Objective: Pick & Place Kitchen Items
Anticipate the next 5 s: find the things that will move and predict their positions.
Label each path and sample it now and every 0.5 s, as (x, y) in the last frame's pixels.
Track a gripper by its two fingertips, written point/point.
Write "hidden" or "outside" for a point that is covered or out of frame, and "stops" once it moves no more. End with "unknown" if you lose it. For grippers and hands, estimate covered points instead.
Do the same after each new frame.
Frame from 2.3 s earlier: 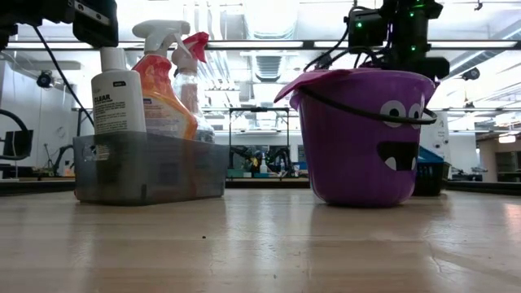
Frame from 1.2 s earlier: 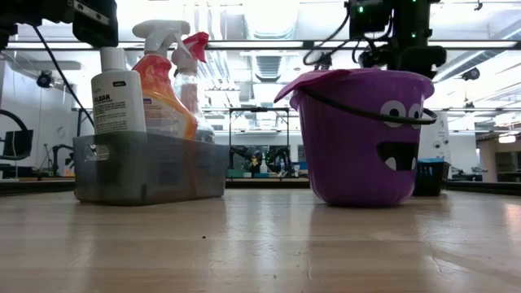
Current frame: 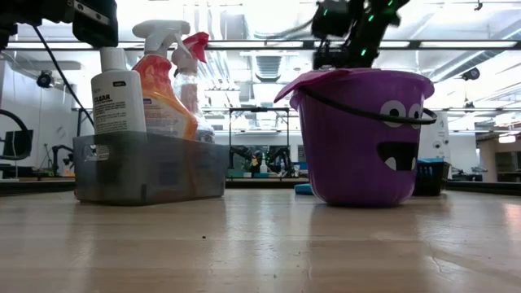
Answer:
blue sponge: (318, 189) (318, 189) (318, 189) (322, 188) (315, 181) (283, 106) hidden hidden (413, 133) (416, 144) (417, 143)
robot's right gripper: (335, 120)/(332, 118) (319, 152)/(315, 153) (318, 175)/(312, 176) (326, 186)/(318, 187) (321, 177)/(321, 177) (290, 103)/(290, 103) (310, 72)/(310, 72) (402, 86)/(402, 86) (408, 120)/(408, 120) (410, 137)/(410, 137) (413, 130)/(415, 128)

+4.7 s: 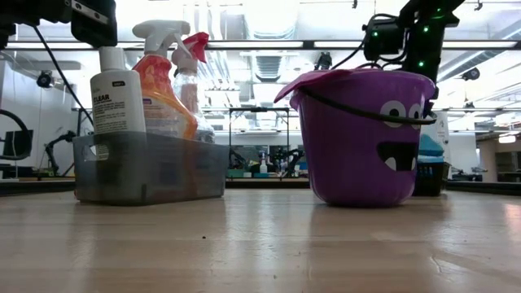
blue sponge: (416, 144) (417, 142) (414, 147) (409, 153) stops
white CLEAR bottle: (121, 127) (121, 127) (121, 127) (120, 127) (115, 127) (111, 128) stops
robot's left gripper: outside outside outside outside outside outside outside outside (18, 20)/(18, 20) outside outside
robot's right gripper: (410, 137)/(410, 135) (415, 123)/(416, 126) (411, 125)/(416, 127) (408, 123)/(413, 125) (347, 29)/(346, 47) outside/(353, 22) (359, 7)/(346, 30) outside/(349, 26) outside/(352, 22) stops

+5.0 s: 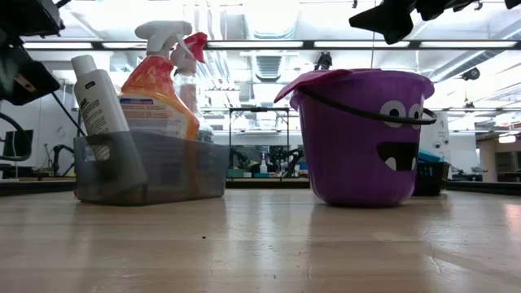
gray plastic bin: (151, 168) (156, 168) (161, 168) (167, 169) (172, 169) stops
white CLEAR bottle: (108, 129) (119, 133) (130, 137) (148, 135) (191, 123) (190, 128) stops
orange spray bottle: (159, 116) (164, 117) (169, 119) (175, 119) (179, 116) (179, 117) (179, 118) (177, 121) (177, 118) stops
clear spray bottle with red trigger: (189, 119) (191, 120) (194, 121) stops
robot's left gripper: outside (71, 142)/(51, 140) (88, 160)/(75, 171) (117, 129)/(105, 135) (148, 91)/(139, 93) (120, 110)/(111, 115) (105, 154)/(108, 160) (108, 161)/(116, 166) (113, 150)/(115, 150) (128, 114)/(131, 112) (110, 157)/(110, 157)
robot's right gripper: outside/(352, 22) outside/(352, 23) outside/(354, 21) outside/(356, 21) outside/(357, 23) (385, 5)/(360, 34) (384, 1)/(359, 30) outside/(361, 29) outside/(362, 29) stops

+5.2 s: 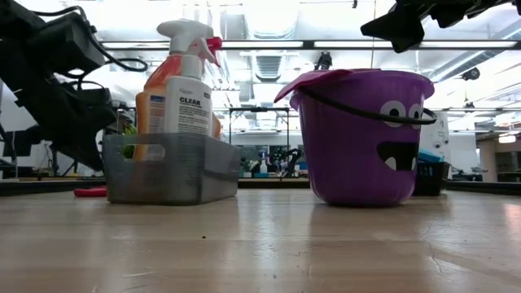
red folded cloth: (106, 192) (106, 192) (83, 194) (31, 198) (25, 198) (20, 200) (15, 203) (11, 205) (15, 208) stops
robot's left gripper: (101, 169)/(101, 169) (94, 183)/(94, 184) (54, 202)/(54, 202) outside outside outside outside outside outside outside outside
robot's right gripper: outside/(364, 31) outside/(364, 30) outside/(364, 30) outside/(364, 30) outside/(364, 30) outside/(363, 28) outside/(363, 29) outside/(365, 29) (383, 22)/(354, 52) outside/(340, 37) outside

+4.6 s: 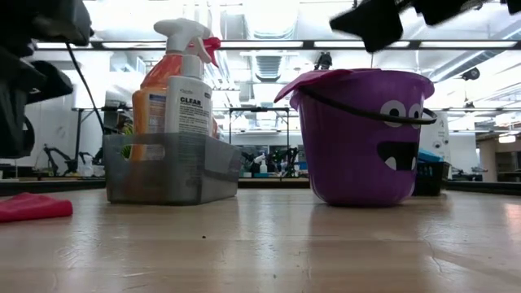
gray plastic bin: (172, 169) (172, 169) (172, 169) (179, 169) (182, 169) (184, 169) (185, 169) (185, 169) hidden hidden hidden
white CLEAR bottle: (188, 129) (188, 129) (188, 129) (190, 129) (200, 129) (210, 130) (213, 130) (213, 130) hidden hidden hidden
orange spray bottle: (174, 115) (174, 115) (174, 115) (177, 115) (182, 115) (186, 115) (186, 116) (186, 116) hidden hidden hidden
red folded cloth: (16, 208) (16, 208) (49, 217) (161, 218) (186, 223) (211, 228) (217, 230) (217, 230) (202, 185) (183, 129) (232, 80)
robot's left gripper: (5, 156)/(5, 156) outside (17, 232)/(17, 232) (159, 213)/(159, 213) (231, 225)/(231, 225) (267, 161)/(267, 161) (217, 53)/(217, 53) (183, 70)/(183, 70) (181, 60)/(181, 60) (176, 23)/(176, 23) outside
robot's right gripper: outside/(336, 28) outside (342, 22)/(321, 24) (339, 72)/(339, 72) (328, 118)/(320, 115) (372, 190)/(316, 160) (354, 245)/(291, 195) (321, 276)/(271, 225) (294, 257)/(292, 255) (296, 86)/(296, 86) outside

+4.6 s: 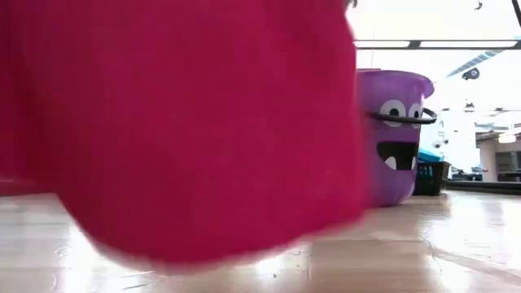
red folded cloth: (179, 118) (245, 70) (311, 22) (335, 40) (339, 78) (349, 79) (334, 78) (320, 76) (311, 75) stops
purple monster-face bucket: (363, 137) (363, 137) (363, 137) (363, 137) (358, 135) (346, 131) (337, 133) (327, 136) (321, 138) stops
robot's left gripper: (174, 17)/(174, 17) outside (103, 27)/(103, 27) (104, 26)/(104, 26) (104, 26)/(104, 26) (104, 26)/(104, 26) (104, 27)/(104, 27) (104, 28)/(103, 28) (103, 29)/(103, 29) (81, 26)/(81, 26) (52, 24)/(52, 24)
robot's right gripper: (287, 4)/(287, 4) outside outside (361, 29)/(360, 29) (363, 139)/(363, 139) (361, 146)/(361, 146) (350, 111)/(350, 111) (348, 109)/(343, 111) (338, 44)/(322, 62) outside outside

